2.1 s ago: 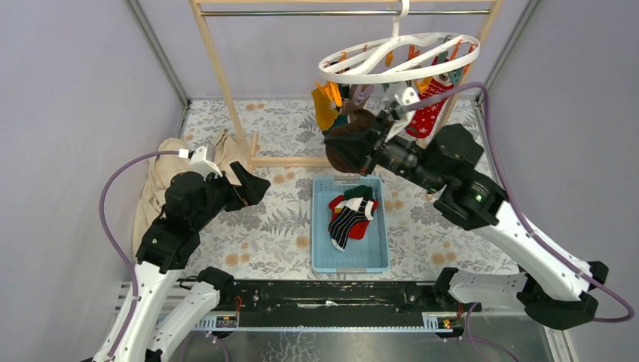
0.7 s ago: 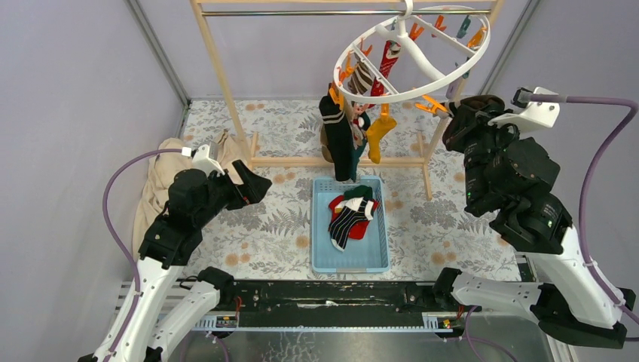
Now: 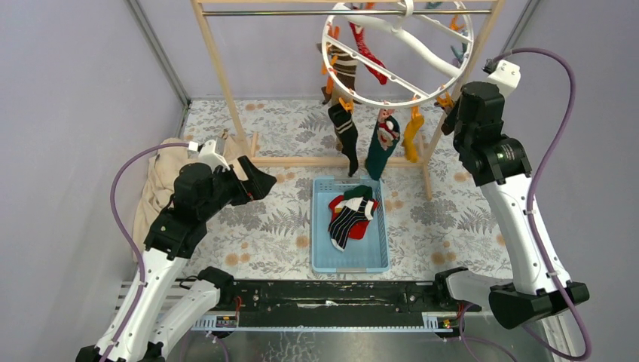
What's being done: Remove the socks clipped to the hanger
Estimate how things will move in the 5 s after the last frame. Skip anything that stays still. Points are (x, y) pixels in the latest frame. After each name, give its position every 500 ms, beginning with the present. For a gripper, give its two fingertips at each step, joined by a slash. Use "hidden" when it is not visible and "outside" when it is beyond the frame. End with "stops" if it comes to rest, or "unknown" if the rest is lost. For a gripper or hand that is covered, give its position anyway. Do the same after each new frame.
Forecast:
white round clip hanger: (398, 51) (386, 50) (363, 50) (340, 50) (330, 50) (336, 50) (343, 51) stops
black sock with tan stripes: (345, 136) (362, 146) (346, 148) (329, 149) (317, 150) (314, 145) stops
tan sock: (330, 97) (338, 138) (324, 141) (310, 144) (297, 146) (300, 138) stops
dark brown sock: (451, 116) (434, 103) (416, 97) (398, 91) (393, 93) (410, 109) (411, 116) (405, 122) (397, 126) (395, 135) (389, 132)
green Christmas sock: (382, 144) (397, 146) (380, 144) (362, 143) (351, 142) (347, 139) (347, 143) stops
yellow sock: (412, 137) (411, 124) (396, 116) (380, 108) (370, 108) (365, 126) (368, 128) stops
brown striped sock: (340, 72) (314, 107) (295, 111) (276, 116) (265, 110) (284, 91) (289, 89) stops
red Christmas sock: (368, 54) (323, 50) (296, 55) (270, 59) (261, 58) (287, 53) (298, 60) stops
robot's right gripper: (463, 107)/(463, 107) (440, 93)/(440, 93) (427, 82)/(428, 82) (399, 75)/(399, 75) (387, 83)/(401, 85) (393, 115)/(424, 119) (404, 133)/(436, 134) (388, 123)/(418, 122) (392, 109)/(394, 109) (381, 122)/(412, 126) (389, 156)/(419, 157)

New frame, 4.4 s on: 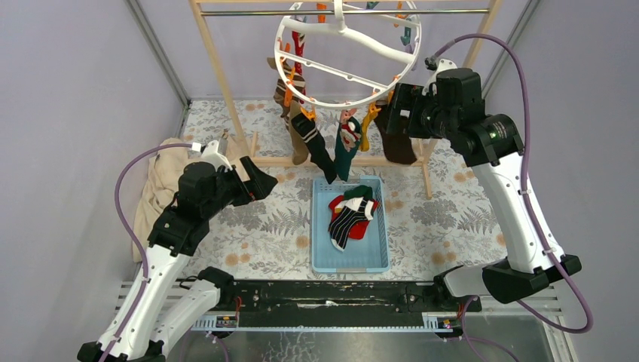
dark brown sock: (395, 135) (390, 132) (385, 129) (382, 128) (382, 130) stops
robot's left gripper: (253, 185)/(277, 180) (253, 185)/(276, 180) (253, 177)/(276, 173) (264, 172)/(285, 168) (265, 170)/(286, 165) (265, 173)/(286, 166) (264, 182)/(283, 175) (262, 191)/(281, 186) (255, 196)/(274, 191) (255, 195)/(276, 189) (259, 200)/(279, 193)
robot's right gripper: (381, 122)/(411, 125) (388, 152)/(418, 154) (382, 176)/(407, 175) (378, 179)/(394, 172) (365, 186)/(380, 176) (357, 195)/(373, 183) (357, 200)/(374, 186) (359, 203)/(379, 193) stops

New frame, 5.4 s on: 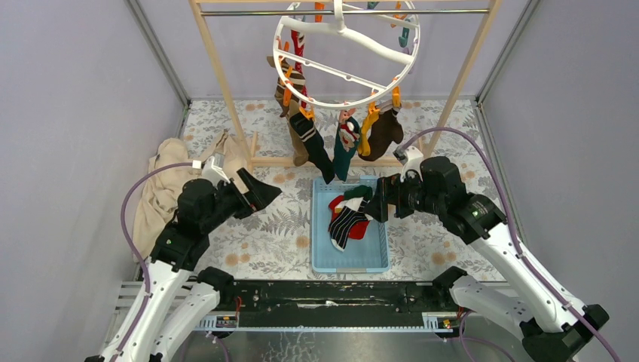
robot's left gripper: (262, 198)/(281, 190) (268, 187)/(288, 181) (269, 184)/(289, 179) (269, 183)/(290, 179) (270, 182)/(291, 178) (272, 183)/(292, 179) (280, 183)/(297, 181) (272, 144)/(291, 142) (281, 125)/(298, 124) (285, 111)/(299, 117) (290, 105)/(307, 113)
robot's right gripper: (364, 209)/(386, 200) (339, 225)/(360, 208) (307, 192)/(326, 181) (311, 167)/(326, 161) (315, 161)/(315, 161) stops

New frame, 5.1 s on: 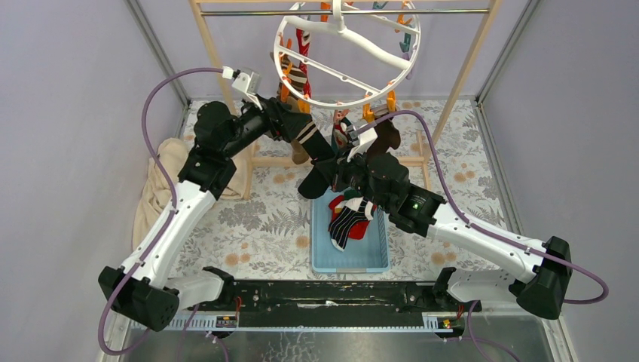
black sock with tan stripes: (316, 157) (316, 157) (316, 157) (325, 190) (335, 215) (339, 219) (338, 219) (336, 221) (334, 226) stops
tan sock: (299, 134) (297, 133) (299, 134) (300, 131) (300, 133) (302, 139) (312, 143) (311, 147) (312, 145) (309, 145) (303, 143)
dark brown sock: (383, 134) (383, 134) (383, 134) (384, 133) (387, 130) (392, 121) (398, 110) (397, 108) (401, 111) (397, 117) (393, 120)
green Christmas sock: (342, 145) (342, 145) (342, 145) (341, 144) (343, 145) (352, 144) (365, 138) (364, 140) (368, 140) (361, 140) (359, 141)
yellow sock: (366, 132) (366, 132) (366, 132) (364, 131) (367, 130) (377, 126) (385, 120) (386, 118) (387, 120) (384, 123) (380, 126)
brown striped sock: (290, 82) (290, 82) (290, 82) (293, 80) (291, 84) (283, 97) (285, 109) (282, 115) (286, 111) (283, 109) (282, 106)
red Christmas sock: (305, 63) (305, 64) (305, 63) (308, 62) (306, 64) (290, 67) (280, 69) (275, 70) (282, 69) stops
robot's left gripper: (292, 105)/(310, 113) (301, 103)/(319, 110) (304, 101)/(317, 106) (311, 103)/(311, 103) (305, 102)/(317, 106) (295, 101)/(316, 109) (288, 106)/(310, 115) (279, 118)/(301, 127) (276, 124)/(298, 132) (271, 124)/(293, 131) (257, 129)/(283, 132)
robot's right gripper: (318, 163)/(318, 163) (317, 164)/(317, 164) (317, 164)/(317, 164) (317, 166)/(317, 166) (332, 177)/(332, 177) (343, 206)/(343, 206) (337, 225)/(351, 218) (343, 231)/(350, 228) (336, 234)/(347, 227) (335, 210)/(351, 202) (312, 185)/(329, 178)

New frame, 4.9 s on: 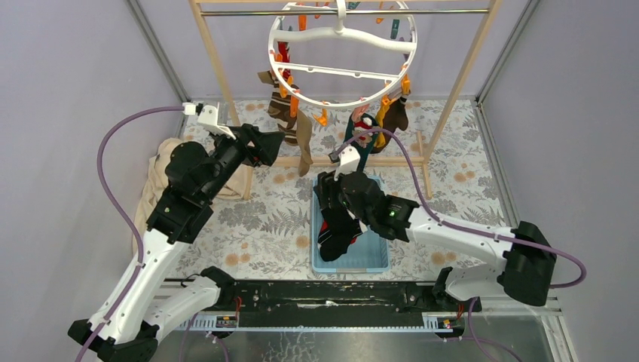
tan sock: (304, 143) (303, 142) (303, 140) (305, 140) (309, 147) (316, 156) (323, 160) (330, 160) (334, 162) stops
dark brown sock: (393, 120) (392, 124) (392, 125) (394, 124) (393, 123) (395, 118) (398, 112) (401, 106) stops
green Christmas sock: (359, 141) (355, 143) (354, 143) (357, 141) (361, 142) (365, 143) (369, 143) (370, 139) (373, 137) stops
yellow sock: (380, 126) (378, 127) (378, 128) (381, 127) (381, 126) (383, 124) (387, 120) (390, 115) (392, 112) stops
brown striped sock: (282, 106) (282, 105) (284, 103) (285, 103) (282, 108) (281, 111) (283, 114) (284, 116) (285, 120) stops
red Christmas sock: (285, 67) (285, 66) (287, 65) (288, 66) (283, 67) (279, 69) (277, 71) (276, 73) stops
robot's left gripper: (260, 128)/(284, 132) (246, 136)/(276, 136) (246, 137)/(275, 137) (246, 137)/(275, 137) (247, 135)/(277, 136) (268, 132)/(295, 139) (272, 119)/(297, 128) (273, 125)/(298, 133) (290, 127)/(312, 133) (301, 115)/(321, 120) (304, 110)/(324, 115)
robot's right gripper: (315, 187)/(332, 180) (301, 166)/(320, 162) (292, 163)/(313, 160) (298, 150)/(300, 150) (302, 154)/(302, 154) (307, 173)/(307, 173) (316, 176)/(316, 176) (325, 174)/(325, 174) (330, 179)/(330, 179) stops

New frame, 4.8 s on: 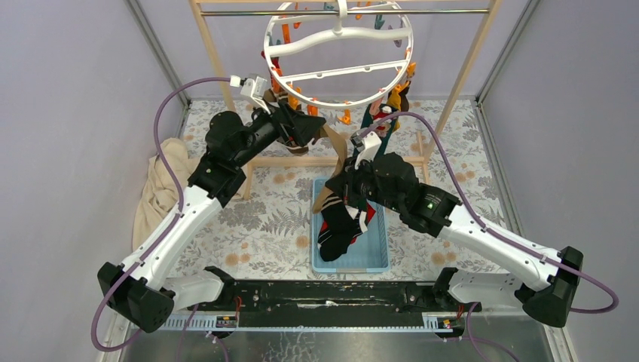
tan sock: (333, 165) (331, 168) (329, 169) (329, 170) (328, 171) (327, 172) (329, 191) (332, 209) (335, 226) (338, 227) (349, 230)
robot's left gripper: (305, 112)/(324, 117) (304, 110)/(324, 115) (307, 110)/(323, 114) (311, 109)/(323, 113) (310, 105)/(323, 108) (313, 105)/(320, 107) (314, 103)/(318, 104) (314, 103)/(318, 104) (306, 105)/(323, 110) (297, 115)/(318, 121) (281, 123)/(304, 129)
robot's right gripper: (328, 182)/(328, 182) (325, 185)/(325, 185) (324, 187)/(324, 187) (323, 188)/(323, 188) (323, 188)/(323, 188) (322, 190)/(322, 190) (323, 193)/(323, 193) (335, 199)/(335, 199) (338, 219)/(339, 219) (339, 230)/(359, 223) (348, 219)/(372, 209)

